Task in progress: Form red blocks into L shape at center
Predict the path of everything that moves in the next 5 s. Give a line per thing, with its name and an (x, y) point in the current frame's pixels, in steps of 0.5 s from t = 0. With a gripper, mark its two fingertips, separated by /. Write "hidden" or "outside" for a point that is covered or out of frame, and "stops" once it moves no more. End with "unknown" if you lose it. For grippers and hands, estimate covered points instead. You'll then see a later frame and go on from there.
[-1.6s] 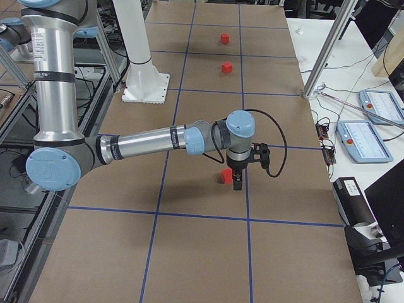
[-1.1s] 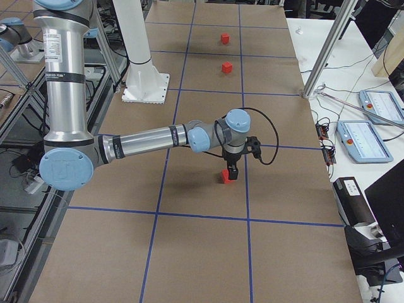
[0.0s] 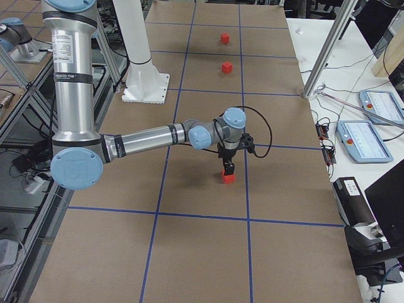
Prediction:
red block: (228, 176) (228, 176) (228, 176) (228, 176) (228, 176) (228, 176) (230, 168) (228, 149) (223, 124) (218, 98) (216, 88)
robot's right gripper: (221, 158)/(226, 174) (221, 158)/(226, 174) (223, 162)/(229, 178) (223, 164)/(229, 180) (223, 167)/(229, 182) (224, 170)/(228, 181) (228, 157)/(231, 166) (228, 117)/(229, 125) (217, 91)/(216, 98) (215, 84)/(213, 90) (215, 83)/(214, 89)

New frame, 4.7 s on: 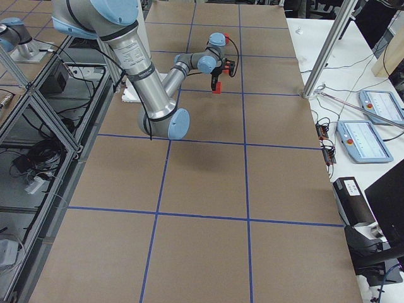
robot's left gripper: outside outside outside outside outside outside outside outside outside (227, 10)/(232, 13) (220, 43)/(227, 48)
robot's right gripper: (215, 83)/(214, 90) (215, 83)/(214, 89) (214, 84)/(213, 90) (213, 84)/(212, 89) (212, 85)/(211, 90) (212, 84)/(211, 90) (212, 84)/(211, 89) (213, 81)/(211, 90) (215, 75)/(213, 85) (220, 76)/(219, 87) (225, 88)/(224, 99)

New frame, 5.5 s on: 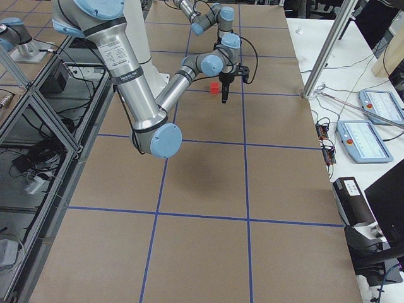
robot's left gripper: (216, 59)/(224, 65) (218, 62)/(225, 68) (219, 63)/(227, 70) (221, 65)/(228, 70) (224, 65)/(229, 70) (224, 65)/(229, 69) (227, 66)/(230, 70) (228, 70)/(229, 74) (231, 78)/(231, 82) (228, 81)/(228, 87) (225, 83)/(226, 88)

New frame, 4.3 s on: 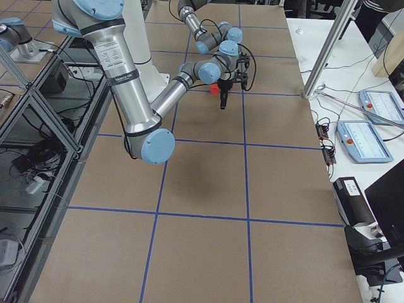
robot's left gripper: (230, 80)/(230, 85) (226, 83)/(226, 88) (224, 84)/(225, 89) (224, 85)/(224, 90) (223, 85)/(223, 90) (223, 85)/(223, 90) (223, 85)/(223, 90) (222, 85)/(222, 91) (222, 86)/(221, 91) (222, 86)/(221, 91) (222, 82)/(222, 91)

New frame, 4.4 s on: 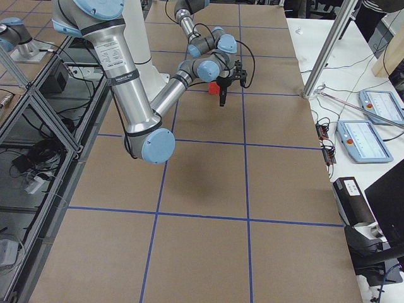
robot's left gripper: (222, 86)/(221, 91) (222, 82)/(222, 92) (223, 73)/(223, 81) (222, 48)/(223, 55) (225, 29)/(228, 36) (225, 24)/(229, 31) (223, 27)/(228, 33) (225, 30)/(230, 36) (226, 32)/(231, 38) (225, 33)/(230, 39) (224, 35)/(228, 40)

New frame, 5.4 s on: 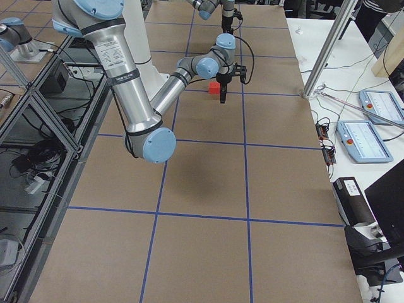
robot's left gripper: (224, 35)/(228, 40) (224, 35)/(228, 40) (224, 36)/(227, 40) (225, 37)/(227, 40) (227, 37)/(230, 39) (230, 48)/(236, 50) (219, 66)/(226, 68) (219, 75)/(226, 76) (219, 76)/(227, 77) (217, 78)/(225, 78) (216, 79)/(224, 79)

